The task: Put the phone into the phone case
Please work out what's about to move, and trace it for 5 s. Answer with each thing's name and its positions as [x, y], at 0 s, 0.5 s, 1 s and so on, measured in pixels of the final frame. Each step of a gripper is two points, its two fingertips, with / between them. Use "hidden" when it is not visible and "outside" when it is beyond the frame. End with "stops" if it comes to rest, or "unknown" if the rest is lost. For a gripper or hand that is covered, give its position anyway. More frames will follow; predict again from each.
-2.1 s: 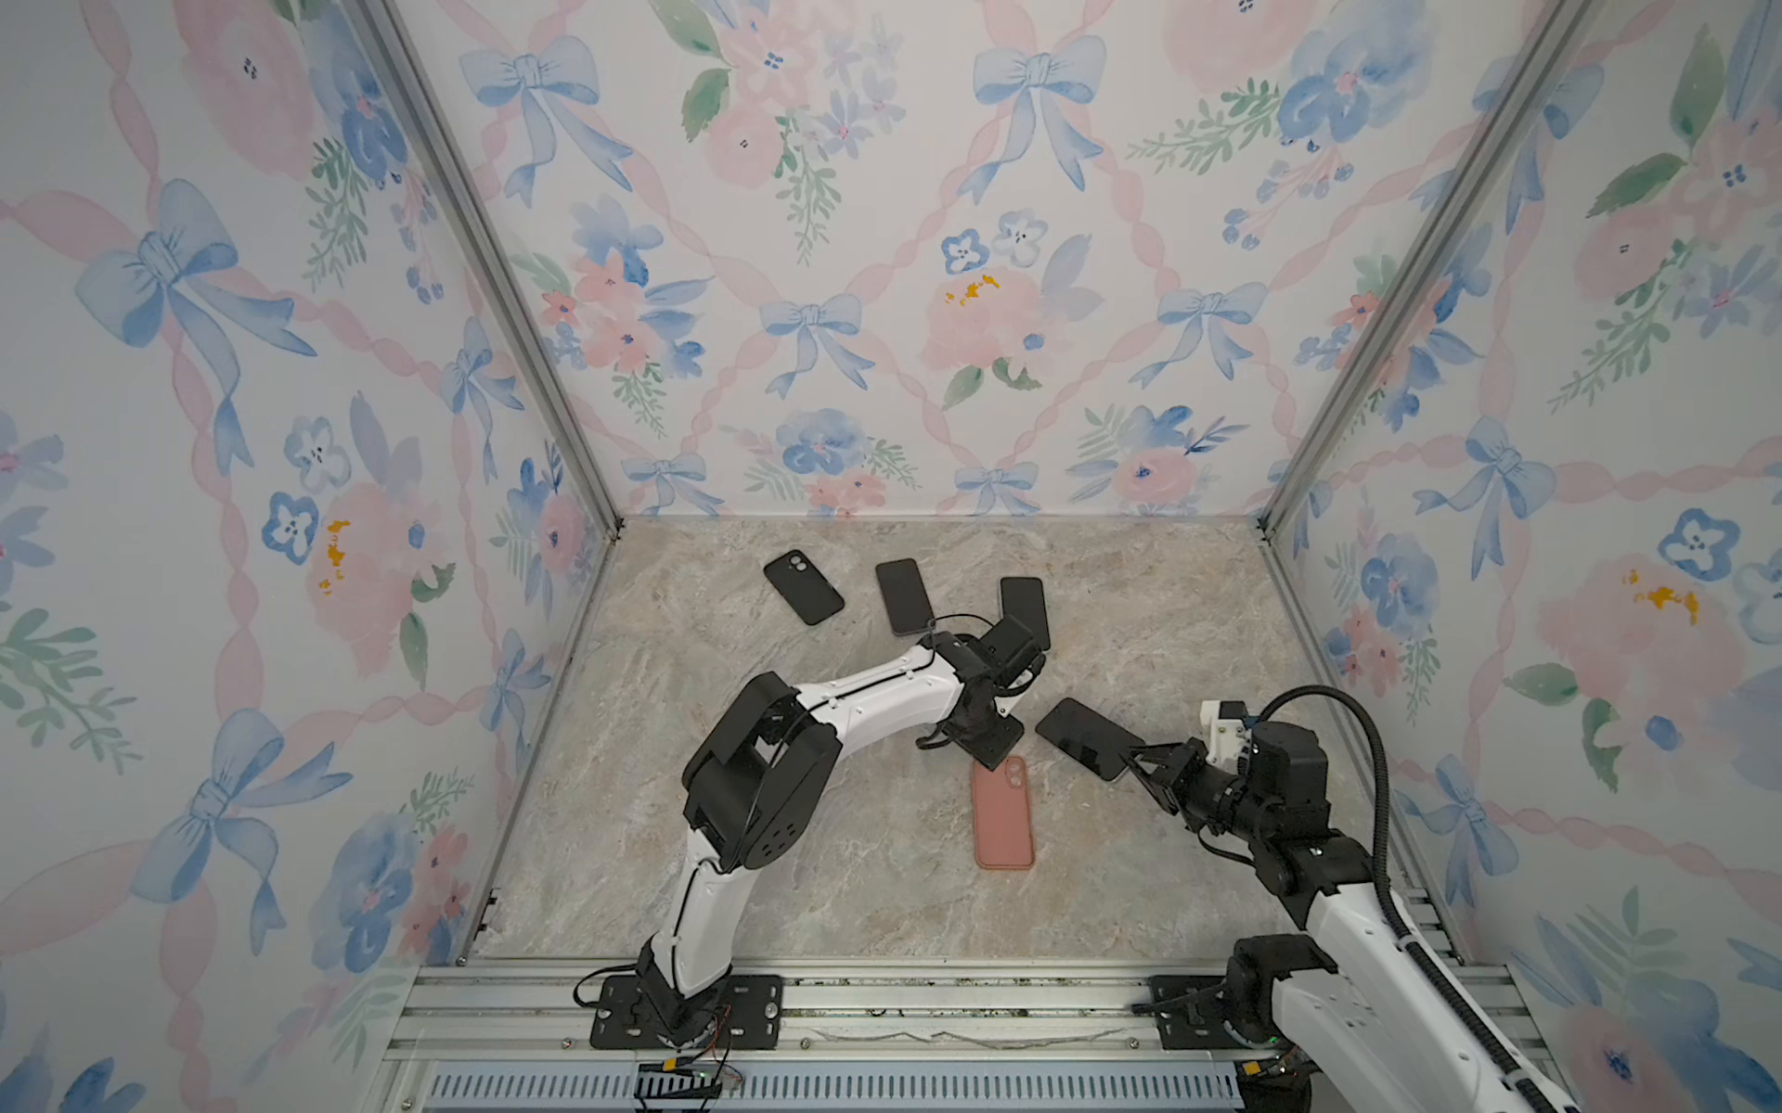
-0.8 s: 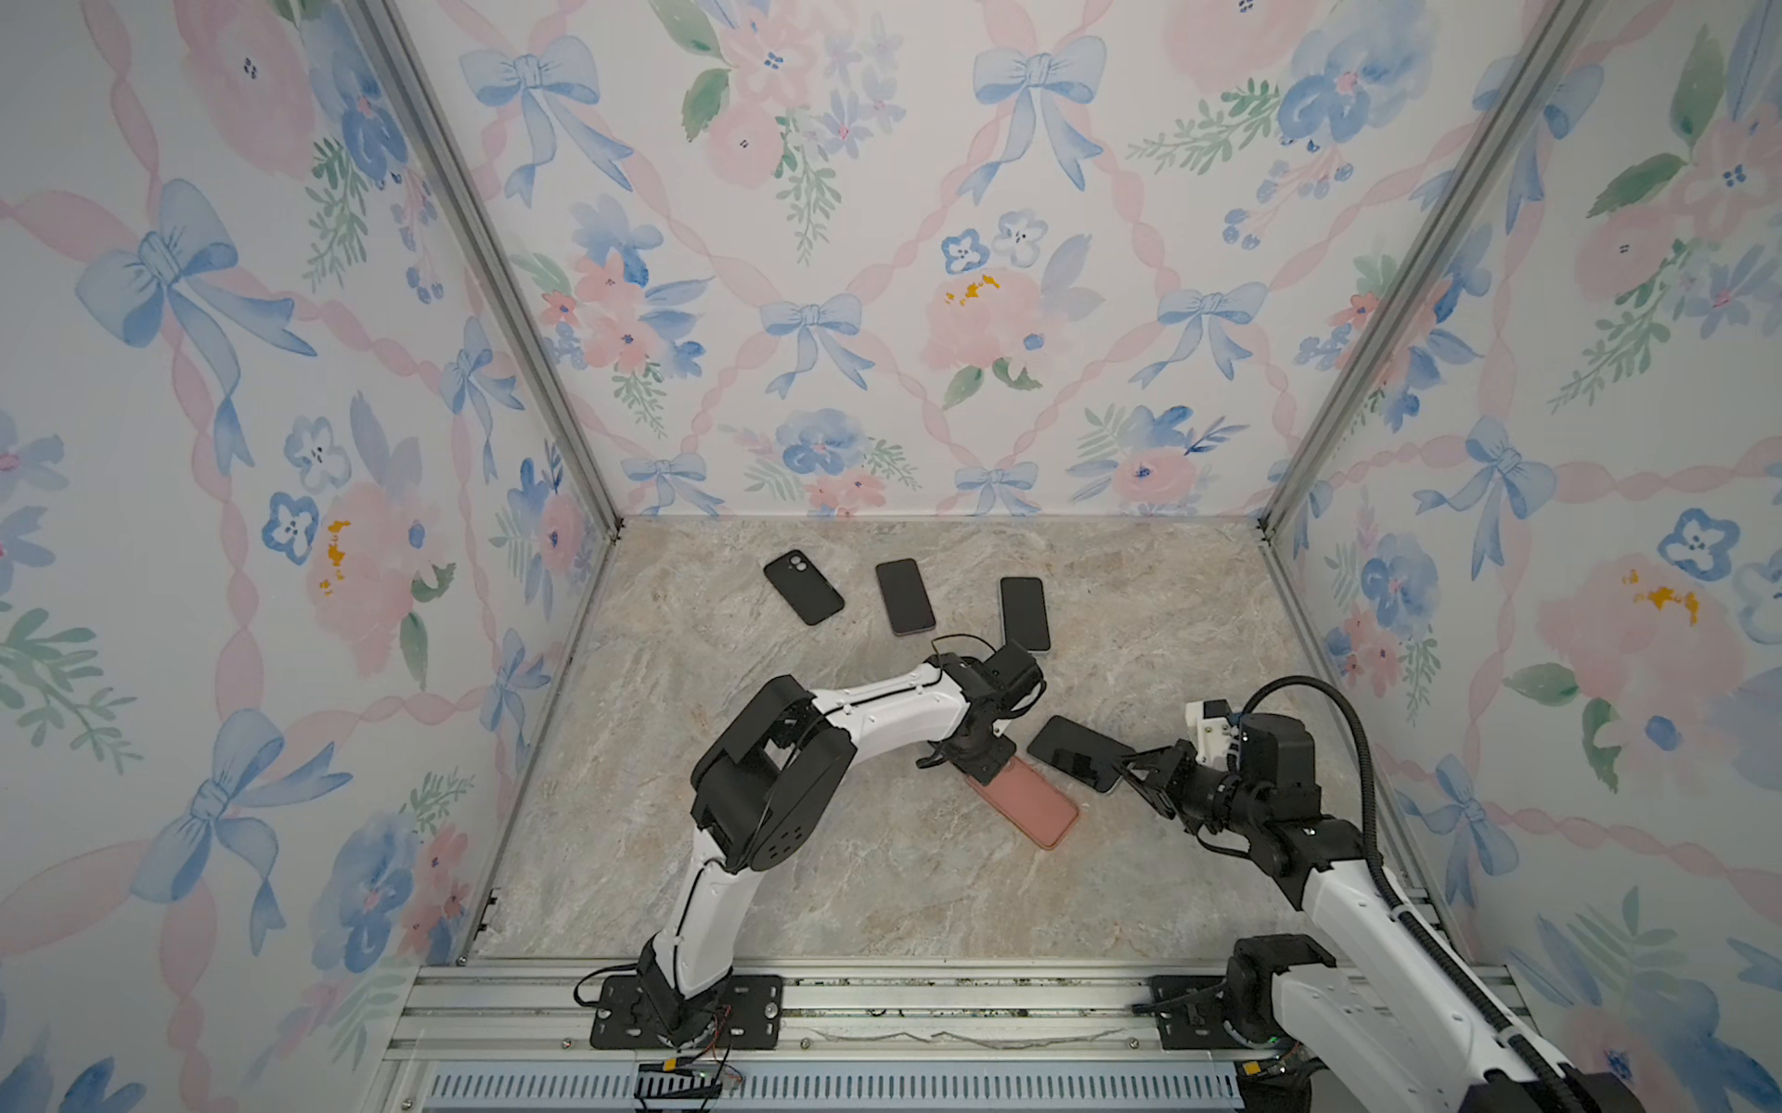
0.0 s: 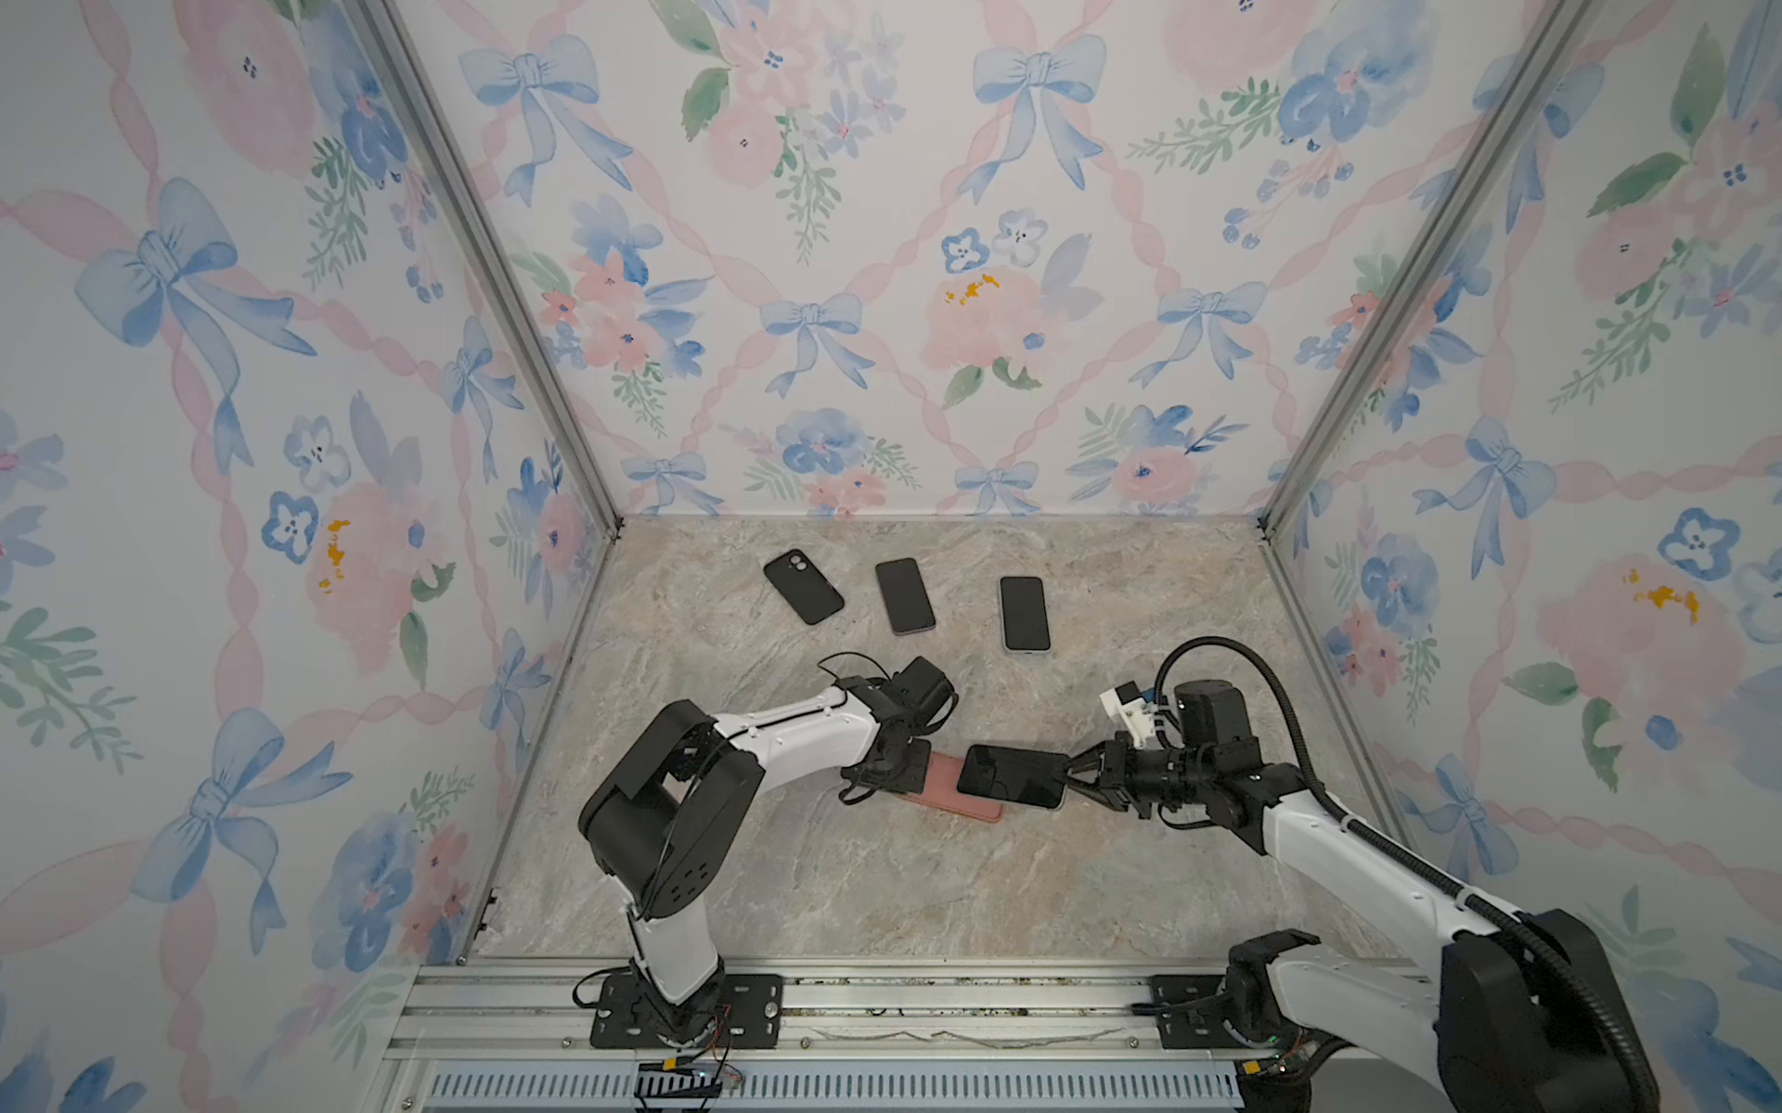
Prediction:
black phone: [1013, 776] [980, 779] [966, 772] [952, 771] [945, 769] [937, 766] [936, 765] [955, 785] stops
robot's right gripper: [1053, 773]/[1054, 775] [1018, 775]/[1019, 777] [1003, 768]/[1005, 770] [992, 767]/[994, 769] [983, 766]/[985, 768] [976, 765]/[978, 767] [971, 759]/[973, 761] [981, 782]/[997, 790] [983, 776]/[1013, 782] [994, 779]/[1031, 775] [1003, 788]/[1035, 783]

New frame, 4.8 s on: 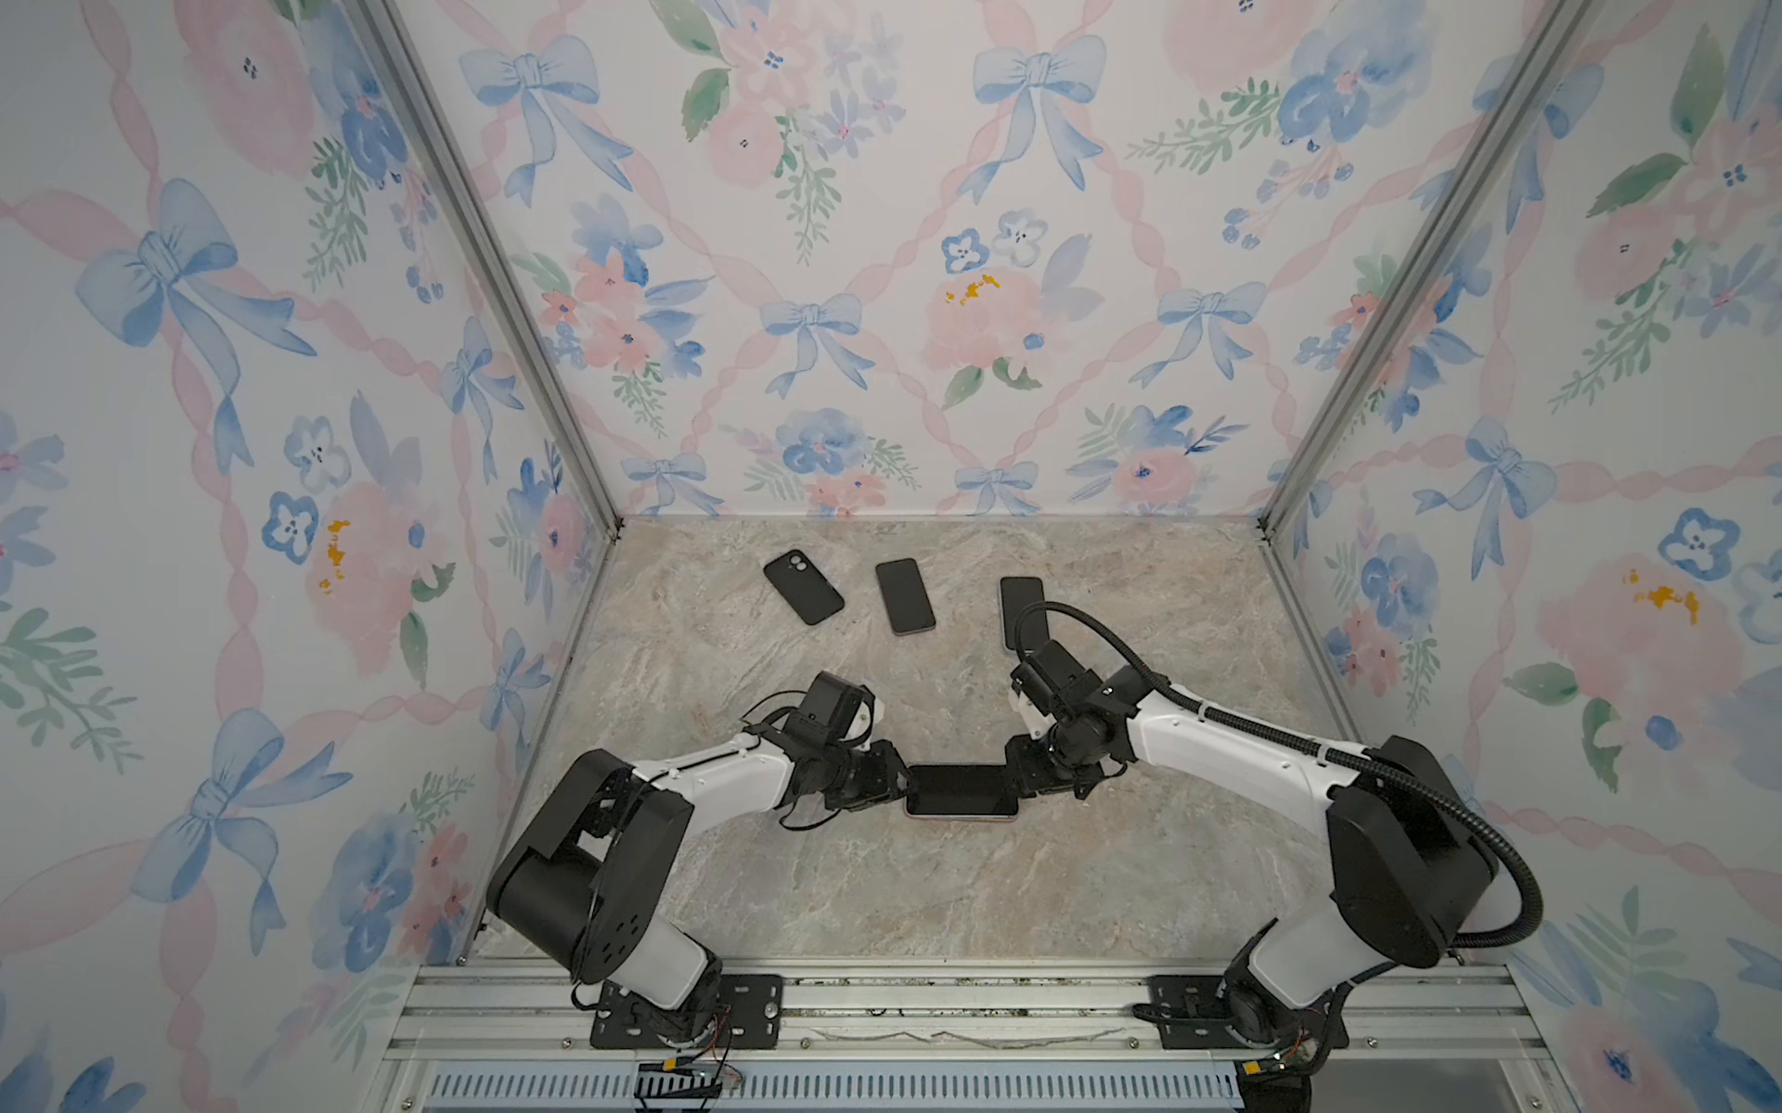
robot's right gripper: [1008, 787]/[1040, 782] [997, 791]/[1029, 787] [997, 803]/[1017, 801] [1002, 803]/[1014, 802] [997, 802]/[1016, 800] [1016, 819]/[1034, 817] [1003, 811]/[1019, 810] [1005, 817]/[1017, 816] [1007, 819]/[1015, 818] [1010, 818]/[1016, 817] [1011, 794]/[1030, 793]

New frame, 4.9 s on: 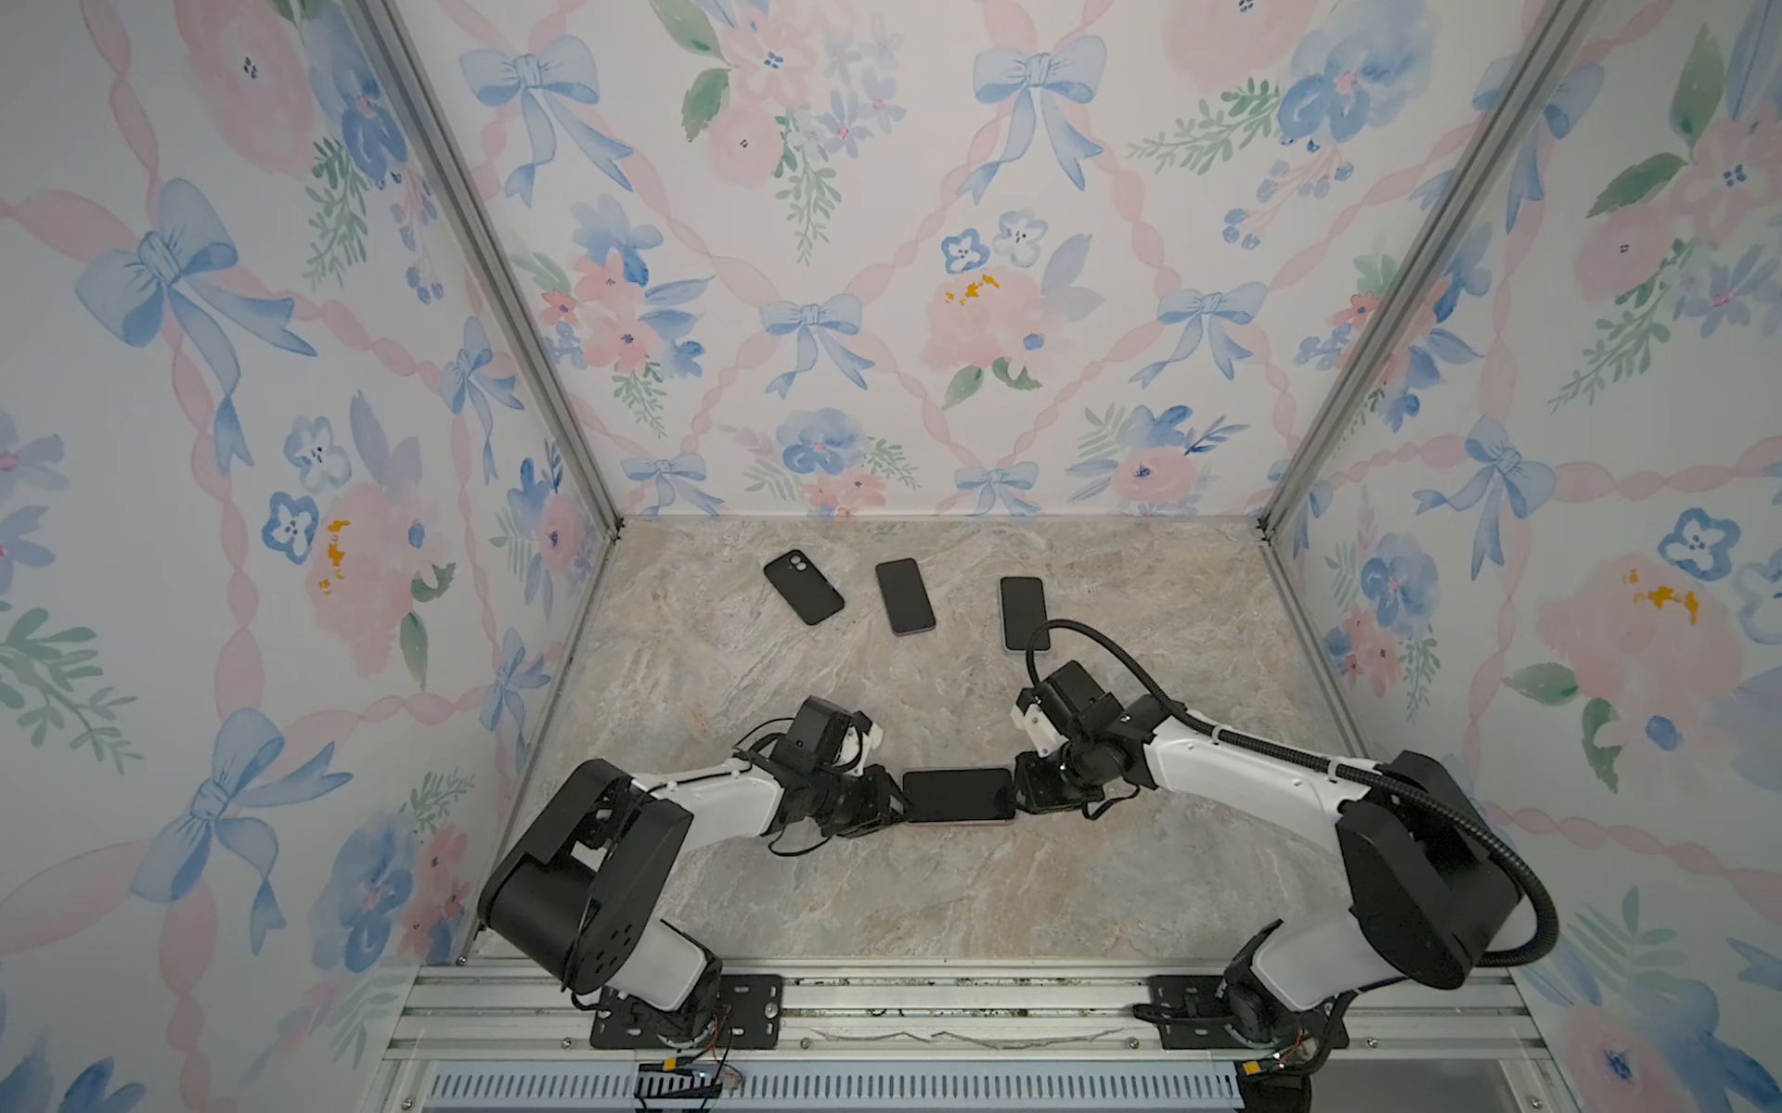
robot's left gripper: [900, 820]/[915, 814] [899, 818]/[918, 812] [898, 818]/[917, 811] [897, 819]/[916, 812] [896, 820]/[915, 813] [902, 851]/[926, 845] [910, 837]/[932, 830] [914, 796]/[933, 789] [928, 770]/[947, 763] [921, 823]/[940, 814] [930, 830]/[947, 821]
robot's right gripper: [1011, 802]/[1028, 801] [1005, 805]/[1027, 803] [1004, 810]/[1020, 809] [1006, 813]/[1016, 812] [1005, 814]/[1016, 813] [986, 772]/[1012, 760] [967, 781]/[1000, 762] [975, 806]/[997, 795] [969, 821]/[993, 816] stops

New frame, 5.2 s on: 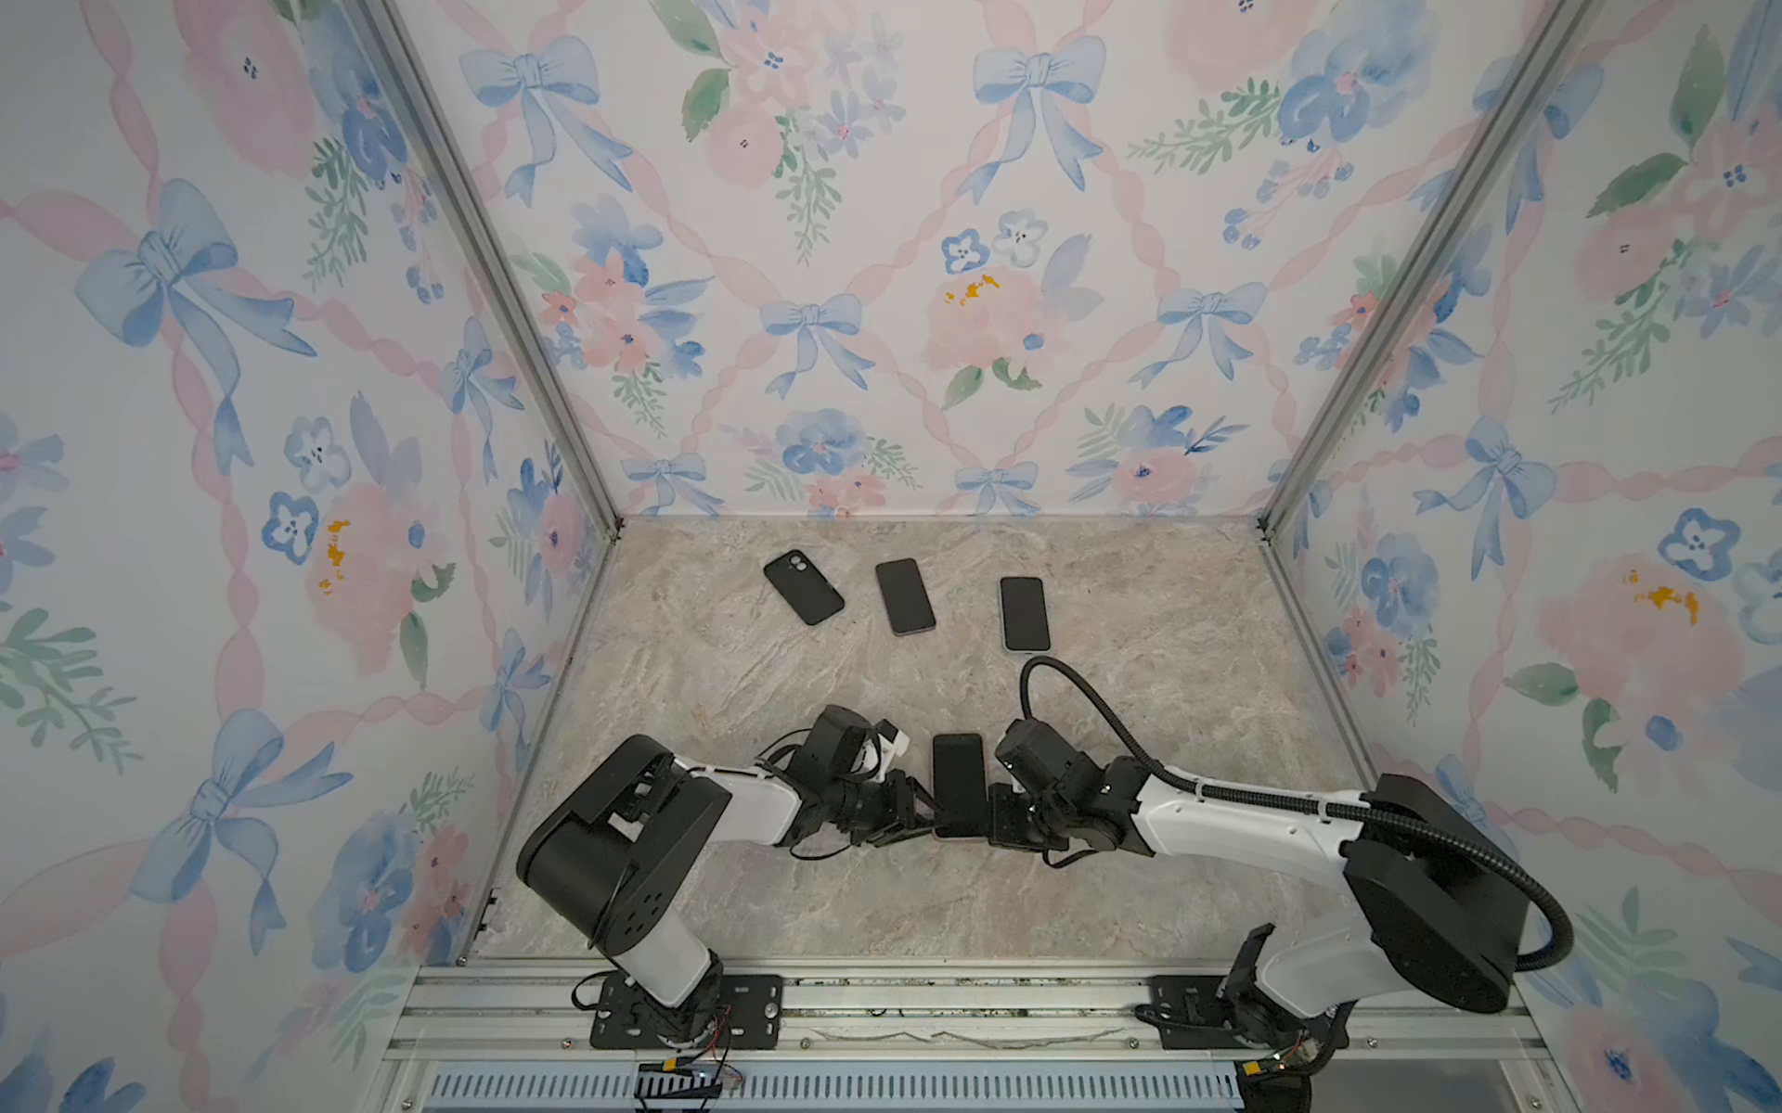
robot's left gripper: [931, 830]/[948, 821] [931, 830]/[947, 822] [931, 830]/[947, 822] [931, 830]/[947, 822] [931, 830]/[947, 822] [929, 829]/[946, 821] [924, 830]/[941, 821] [927, 827]/[945, 819] [931, 827]/[948, 819] [915, 796]/[934, 788] [926, 773]/[944, 764]
robot's right gripper: [980, 828]/[989, 829] [989, 828]/[999, 829] [984, 828]/[989, 828] [983, 828]/[986, 828] [982, 830]/[986, 830] [947, 824]/[948, 824] [985, 796]/[1002, 796] [975, 814]/[993, 813] [979, 814]/[987, 815] [983, 750]/[1005, 751] [970, 749]/[988, 750]

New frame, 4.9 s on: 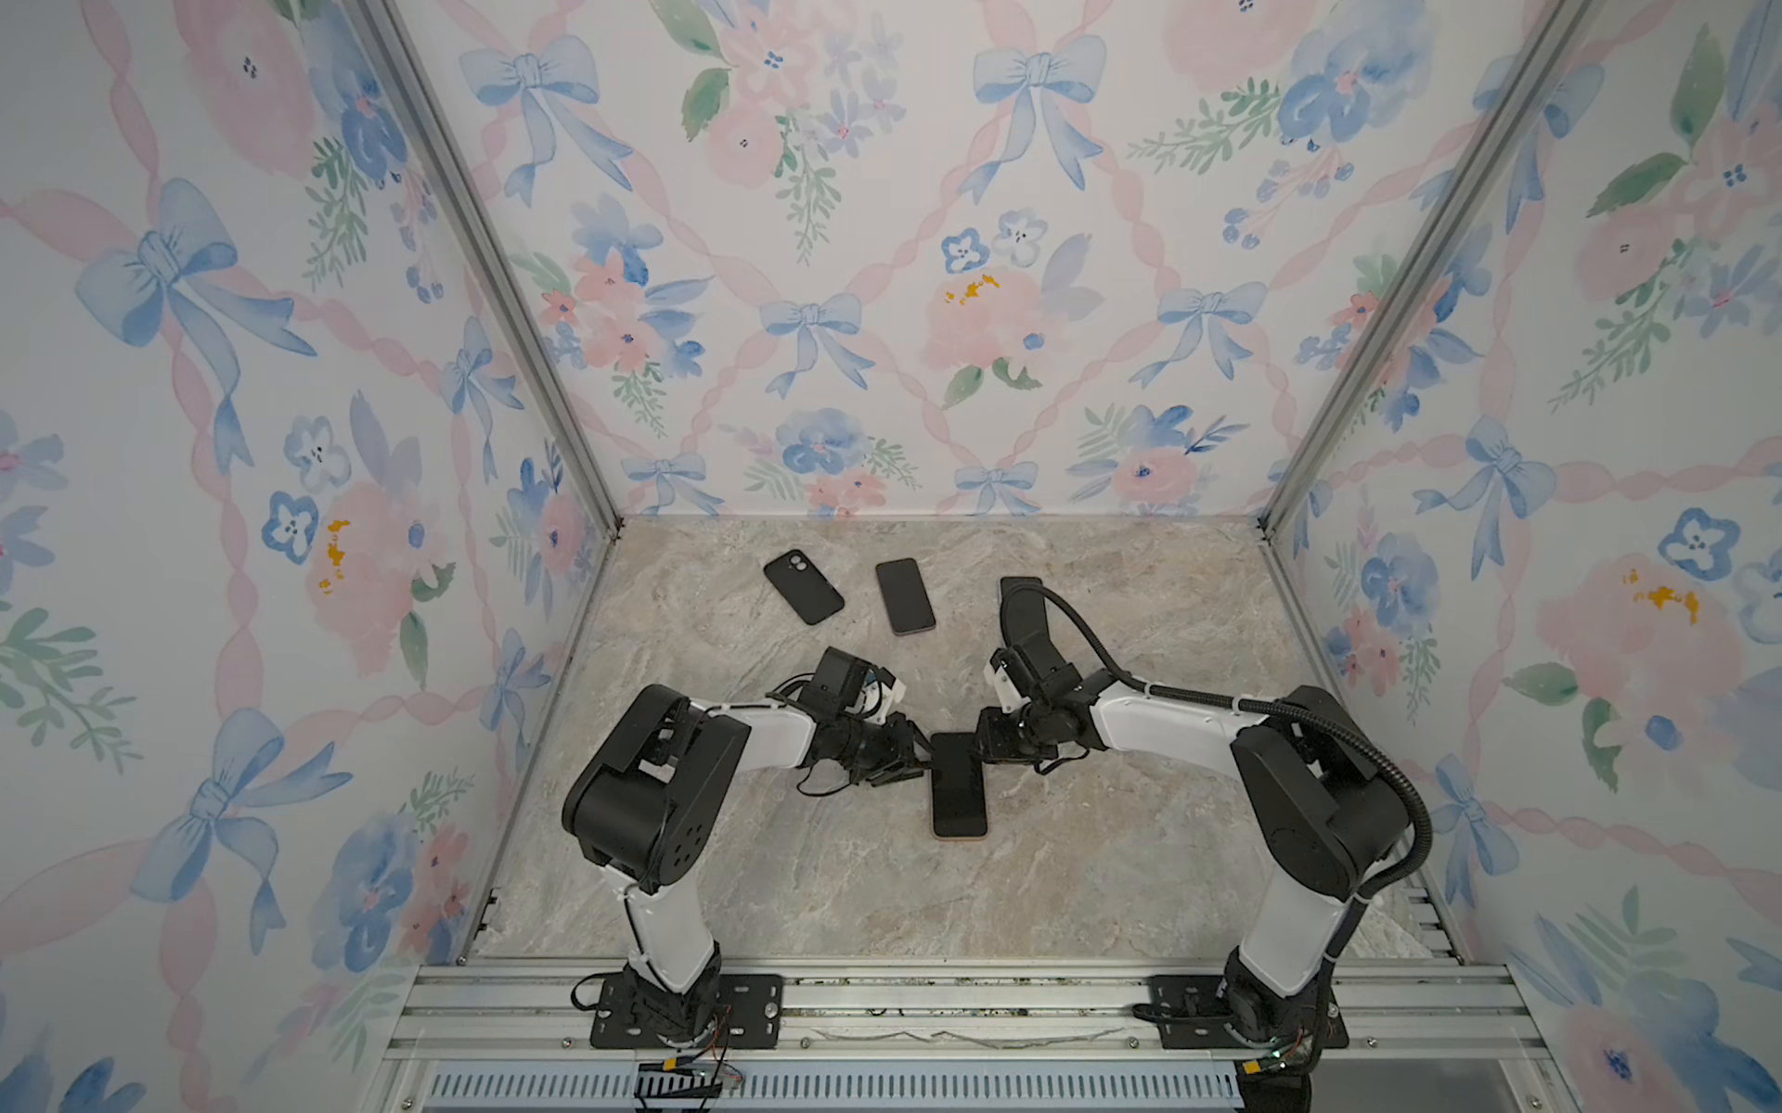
black phone: [958, 785] [969, 786] [972, 787] [972, 787] [972, 787] [972, 787] [977, 777] [1013, 737] [1067, 668] [1095, 617] [1095, 608]
pink phone case: [958, 787] [969, 787] [972, 787] [972, 787] [972, 787] [972, 787] [977, 779] [1013, 739] [1067, 671] [1095, 620] [1095, 611]
robot's left gripper: [924, 773]/[942, 764] [932, 774]/[950, 765] [916, 775]/[934, 767] [875, 795]/[898, 787] [873, 796]/[897, 788] [871, 795]/[895, 787] [864, 786]/[916, 770] [858, 782]/[914, 766] [893, 706]/[950, 693] [903, 652]/[957, 638] [902, 654]/[956, 639]
robot's right gripper: [972, 750]/[992, 750] [967, 735]/[973, 735] [970, 743]/[996, 740] [955, 802]/[1014, 775] [952, 813]/[1012, 785] [951, 811]/[997, 792] [954, 808]/[999, 789] [987, 757]/[1036, 744] [1053, 678]/[1102, 673] [1080, 628]/[1126, 627] [1071, 621]/[1114, 622]

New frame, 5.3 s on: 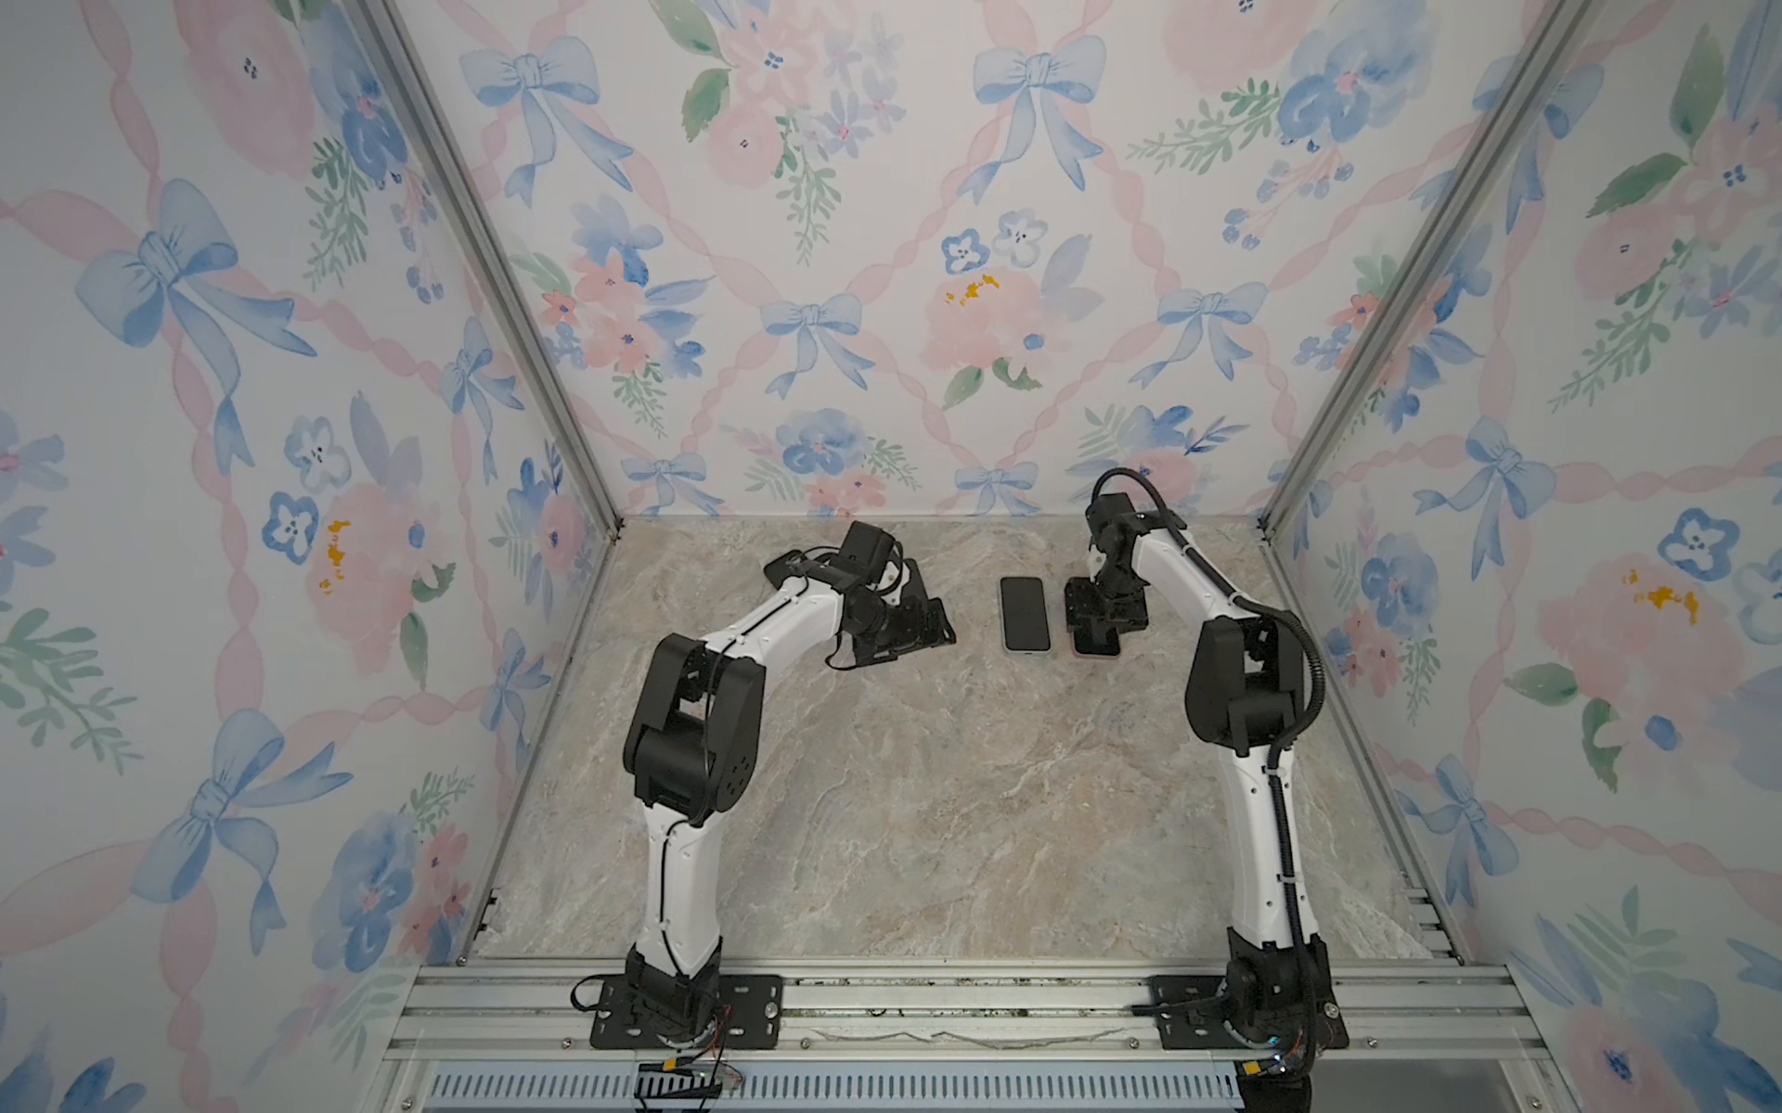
dark phone with reddish rim: [905, 595] [905, 595] [905, 595] [905, 595] [905, 595] [905, 595] [905, 595] [906, 599] [910, 605] [931, 642] [966, 693]
robot's left gripper: [900, 654]/[954, 639] [899, 659]/[953, 643] [897, 664]/[951, 648] [875, 662]/[929, 644] [809, 646]/[860, 620] [767, 639]/[810, 613] [768, 640]/[811, 613] [770, 640]/[813, 613] [772, 641]/[816, 613] [777, 651]/[820, 621] [775, 655]/[819, 625]
robot's right gripper: [1073, 627]/[1116, 629] [1070, 621]/[1112, 624] [1066, 621]/[1116, 623] [1062, 600]/[1118, 599] [950, 588]/[1004, 577] [906, 619]/[959, 604] [883, 631]/[934, 614] [887, 629]/[929, 618] [892, 633]/[932, 623] [916, 674]/[958, 660] [963, 749]/[1008, 735]

